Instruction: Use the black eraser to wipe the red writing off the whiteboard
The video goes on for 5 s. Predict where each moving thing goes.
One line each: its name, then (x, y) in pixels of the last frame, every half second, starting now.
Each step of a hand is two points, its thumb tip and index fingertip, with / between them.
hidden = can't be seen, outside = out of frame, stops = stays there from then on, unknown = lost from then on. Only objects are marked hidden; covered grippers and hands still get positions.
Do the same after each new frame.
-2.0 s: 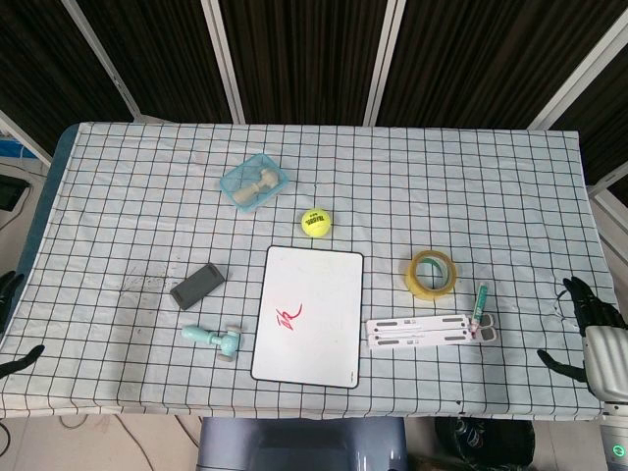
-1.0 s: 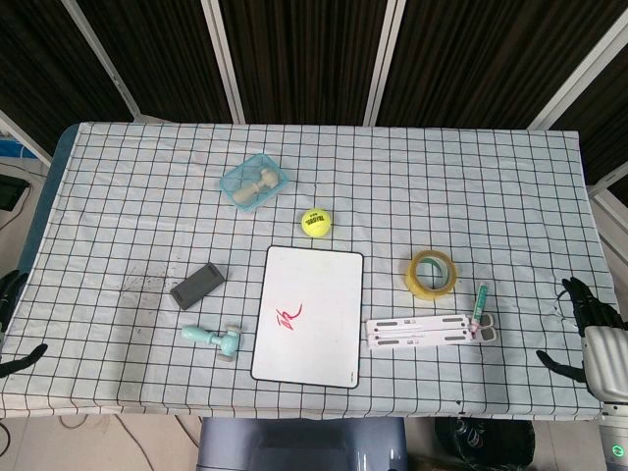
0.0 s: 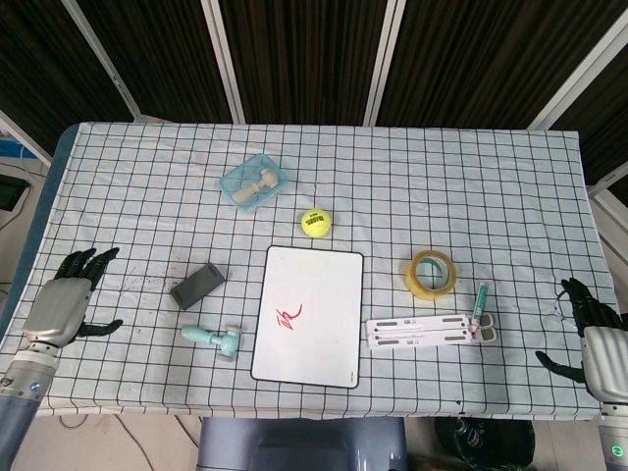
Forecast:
black eraser: (197, 286) (197, 286) (197, 286) (197, 286) (197, 286) (197, 286) (197, 286) (197, 286) (199, 285) (217, 280) (250, 276)
left robot hand: (122, 322)/(119, 249) (151, 300)/(150, 236) (170, 296)/(171, 239) (180, 300)/(181, 250) (190, 303)/(193, 256) (195, 305)/(199, 262) (197, 304)/(200, 266) (197, 303)/(199, 268) (197, 301)/(200, 267) (213, 297)/(219, 262) (244, 293)/(252, 257)

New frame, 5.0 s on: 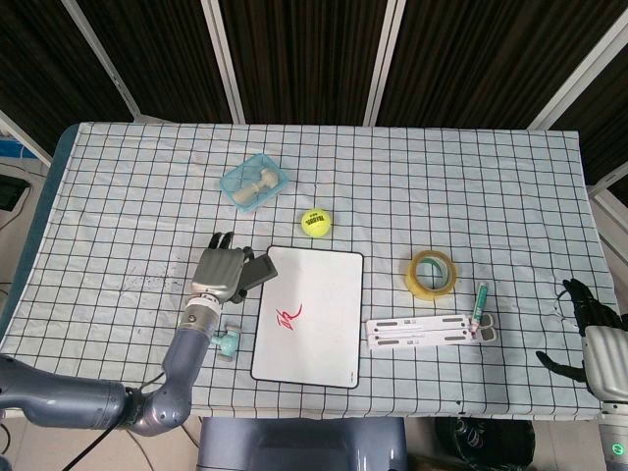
black eraser: (250, 276) (274, 288) (286, 291) (288, 296) (291, 308) (292, 325) (290, 315) (278, 290) (241, 270) (200, 263) (191, 272)
left robot hand: (244, 293)/(252, 257) (265, 306)/(280, 269) (277, 308)/(291, 273) (279, 312)/(294, 278) (281, 325)/(298, 291) (282, 342)/(302, 309) (280, 330)/(300, 298) (270, 307)/(287, 272) (234, 288)/(247, 251) (193, 281)/(204, 244) (184, 290)/(196, 253)

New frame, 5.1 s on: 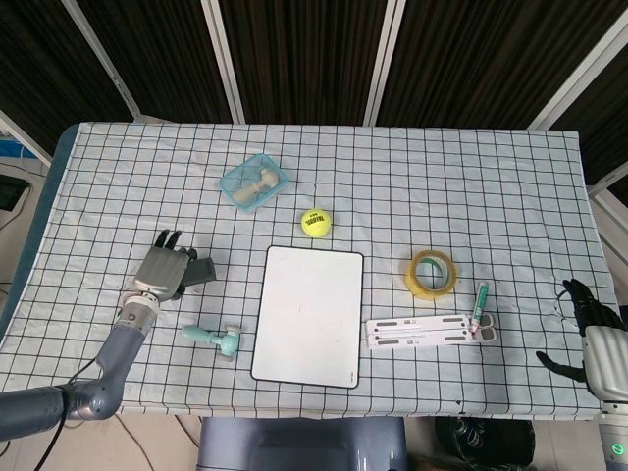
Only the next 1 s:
left robot hand: (182, 291)/(194, 255) (181, 299)/(197, 243) (161, 296)/(178, 230)

